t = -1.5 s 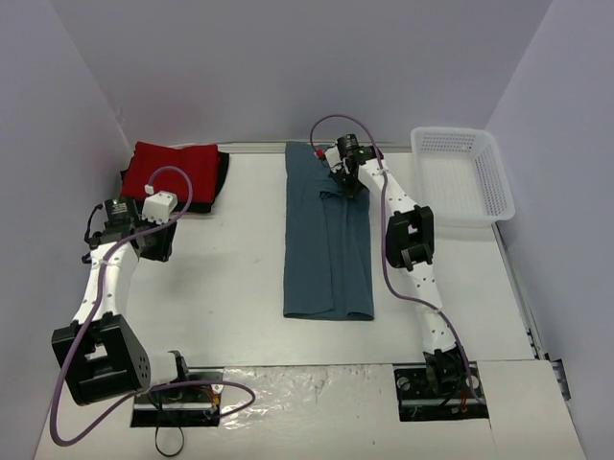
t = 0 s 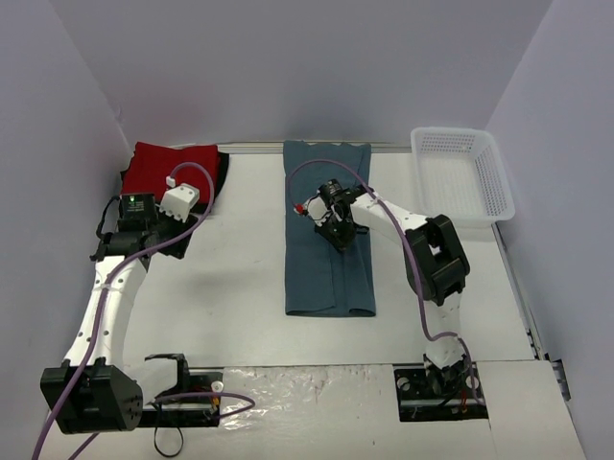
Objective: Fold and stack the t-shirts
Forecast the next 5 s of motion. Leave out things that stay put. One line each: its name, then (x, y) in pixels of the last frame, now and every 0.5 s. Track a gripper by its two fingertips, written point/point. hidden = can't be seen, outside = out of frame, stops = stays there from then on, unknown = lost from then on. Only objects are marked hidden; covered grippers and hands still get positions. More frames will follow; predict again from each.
left gripper: (182, 258)/(175, 254) (186, 259)/(178, 255) (190, 260)/(182, 256) (199, 262)/(191, 254) (235, 265)/(223, 240) (273, 271)/(258, 230) (293, 298)/(286, 254) (307, 317)/(306, 273) (309, 314)/(308, 274) (306, 306)/(309, 280) (299, 300)/(302, 286)
right gripper: (339, 250)/(343, 248) (337, 246)/(342, 244) (336, 242)/(341, 240) (339, 237)/(343, 239) (363, 230)/(367, 250) (389, 221)/(391, 260) (397, 220)/(399, 257) (403, 218)/(405, 257) stops

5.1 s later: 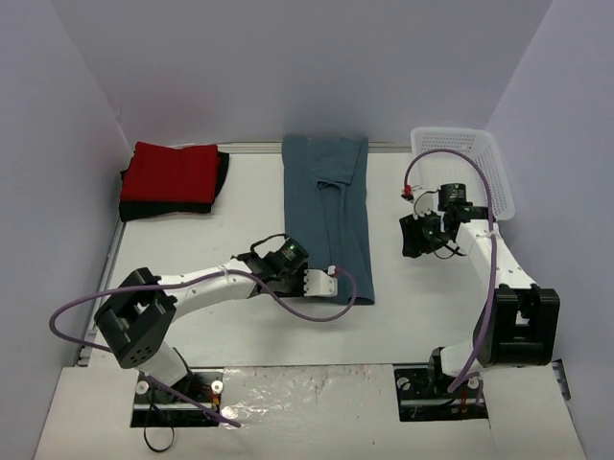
left gripper: (296, 294)/(298, 288) (290, 289)/(293, 284) (285, 284)/(288, 280) (282, 288)/(286, 285) (282, 288)/(286, 285) (279, 289)/(283, 286) (276, 289)/(280, 286) (275, 286)/(279, 283) (275, 283)/(279, 279) (273, 283)/(277, 279) (270, 278)/(274, 274)
right gripper: (400, 219)/(404, 256) (366, 247)/(384, 274) (334, 273)/(366, 290) (323, 279)/(358, 294) (323, 279)/(358, 295) (317, 280)/(351, 296) (315, 279)/(347, 295) (317, 278)/(350, 295) (322, 277)/(355, 295) (314, 277)/(347, 296) (315, 275)/(348, 295)

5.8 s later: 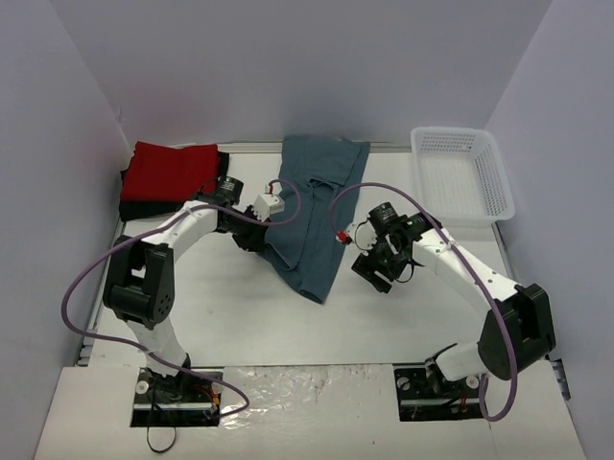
left gripper: (260, 251)/(264, 247) (260, 251)/(264, 247) (259, 250)/(263, 246) (258, 249)/(262, 245) (257, 249)/(261, 245) (258, 253)/(262, 250) (265, 269)/(268, 265) (267, 283)/(270, 279) (274, 262)/(277, 258) (277, 238)/(280, 233) (279, 214)/(283, 210)
right gripper: (354, 265)/(387, 291) (330, 274)/(362, 296) (306, 284)/(338, 301) (293, 292)/(323, 304) (301, 293)/(321, 299) (331, 288)/(340, 291) (351, 288)/(357, 291) (356, 295)/(362, 298) (362, 265)/(368, 268) (363, 237)/(369, 239) (363, 211)/(368, 213)

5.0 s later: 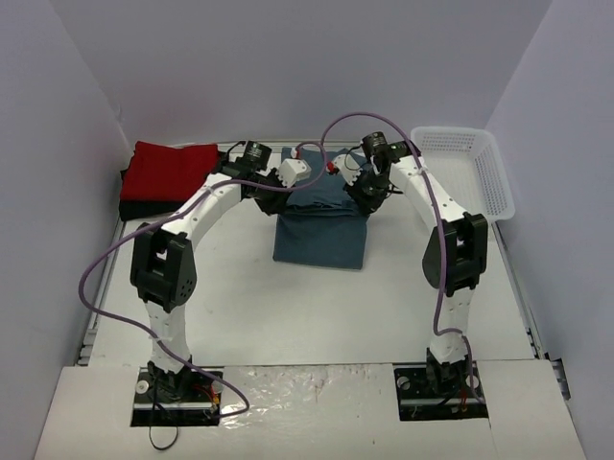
left gripper: (279, 214)/(283, 210) (278, 213)/(294, 201) (268, 212)/(287, 201) (262, 245)/(279, 235) (261, 259)/(278, 250) (266, 257)/(283, 249) (269, 259)/(285, 253) (270, 260)/(285, 254) (273, 258)/(280, 255) (274, 265)/(280, 263) (271, 265)/(277, 263)
right gripper: (363, 211)/(368, 213) (341, 194)/(364, 217) (339, 189)/(363, 214) (331, 217)/(357, 243) (329, 235)/(355, 262) (334, 238)/(359, 266) (337, 237)/(362, 265) (338, 237)/(363, 265) (338, 238)/(363, 266) (333, 238)/(359, 268) (328, 247)/(353, 276)

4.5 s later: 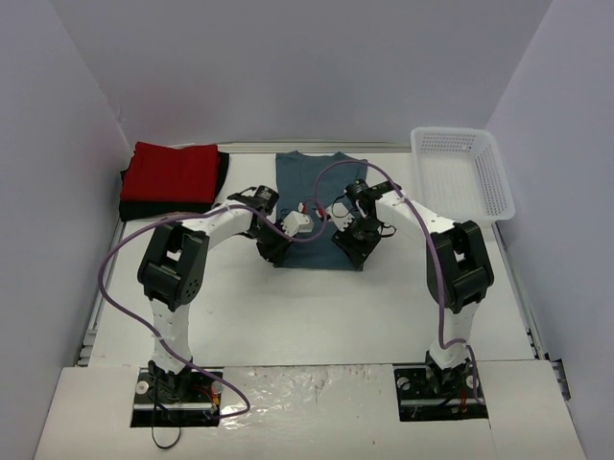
blue-grey t-shirt: (319, 212) (318, 214) (321, 215) (323, 219) (312, 247) (311, 250) (313, 248) (314, 245) stops
left gripper: (274, 265)/(280, 263) (271, 265)/(277, 263) (271, 261)/(276, 259) (269, 257)/(274, 254) (260, 273)/(265, 269) (257, 251)/(262, 248) (262, 228)/(268, 225) (250, 215)/(259, 208) (236, 205)/(249, 192) (209, 221)/(218, 210) (185, 234)/(190, 223)
right gripper: (333, 238)/(359, 268) (328, 247)/(353, 276) (340, 261)/(354, 277) (353, 274)/(359, 279) (361, 275)/(366, 278) (359, 250)/(365, 253) (356, 227)/(362, 230) (347, 206)/(361, 219) (336, 185)/(359, 210) (272, 256)/(310, 269) (255, 286)/(295, 292)

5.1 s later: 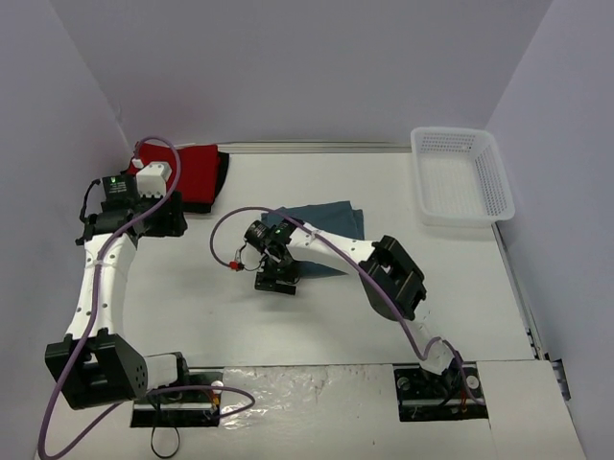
blue-grey t-shirt: (315, 241) (315, 241) (315, 241) (319, 235) (319, 234) (318, 233) (316, 234) (316, 233) (318, 236) (302, 231) (263, 203)
left gripper: (180, 236)/(185, 224) (183, 240)/(188, 228) (201, 239)/(189, 207) (224, 227)/(193, 196) (239, 233)/(219, 195) (262, 229)/(248, 194) (272, 224)/(259, 190) (277, 222)/(269, 194) (275, 218)/(271, 207) (268, 222)/(272, 218) (240, 188)/(246, 185)
right gripper: (255, 287)/(295, 293) (247, 286)/(285, 291) (267, 279)/(275, 281) (274, 267)/(281, 269) (274, 264)/(281, 266) (274, 258)/(280, 260) (271, 256)/(278, 258) (272, 255)/(279, 257) (263, 274)/(300, 280) (316, 245)/(355, 263) (324, 250)/(355, 274)

